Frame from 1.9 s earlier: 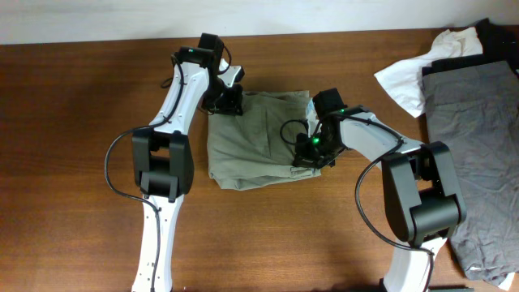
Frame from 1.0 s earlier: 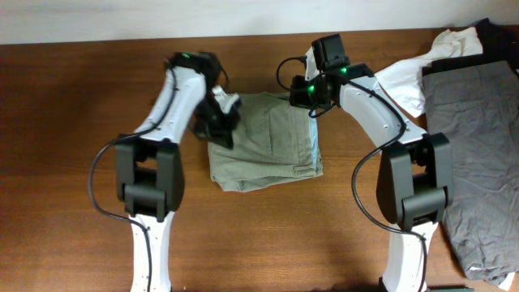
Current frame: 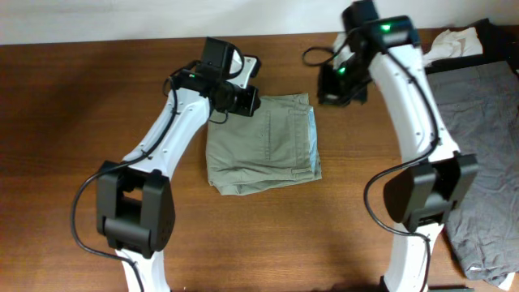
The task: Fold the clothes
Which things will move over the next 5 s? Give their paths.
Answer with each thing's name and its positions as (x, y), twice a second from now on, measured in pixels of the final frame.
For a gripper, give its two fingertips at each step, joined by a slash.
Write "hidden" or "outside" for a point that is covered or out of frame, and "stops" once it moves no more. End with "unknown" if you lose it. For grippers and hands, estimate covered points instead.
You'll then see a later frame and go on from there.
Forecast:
olive green folded shorts: (262, 144) (262, 144) (263, 144) (264, 144) (264, 144) (268, 144) (157, 95) (83, 106) (91, 83) (89, 84) (87, 84)
robot's left gripper: (255, 103)/(261, 104) (260, 105)/(265, 105) (233, 93)/(252, 94) (186, 127)/(220, 122) (203, 145)/(232, 141) (227, 140)/(236, 138) (124, 117)/(125, 116) (65, 143)/(65, 143) (84, 119)/(84, 110) (89, 124)/(88, 92) (83, 149)/(98, 114)
robot's right gripper: (318, 107)/(318, 107) (299, 148)/(299, 148) (302, 169)/(302, 169) (314, 119)/(356, 126) (315, 124)/(357, 131) (316, 126)/(358, 133) (318, 133)/(360, 139) (316, 132)/(358, 138) (319, 141)/(361, 147) (319, 141)/(361, 147) (319, 136)/(361, 140)

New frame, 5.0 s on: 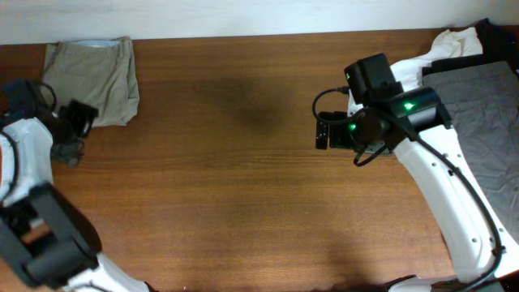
robot's left gripper: (83, 149)/(98, 114) (165, 118)/(210, 115) (158, 156)/(202, 152) (167, 170)/(208, 166) (173, 179)/(213, 175) (174, 180)/(213, 176) (168, 185)/(207, 180) (133, 187)/(178, 183) (128, 177)/(175, 177) (126, 182)/(173, 183) (125, 186)/(171, 187)
robot's right gripper: (319, 136)/(361, 140) (379, 173)/(430, 177) (382, 172)/(427, 180) (384, 175)/(429, 184) (374, 173)/(418, 171) (358, 179)/(400, 173) stops

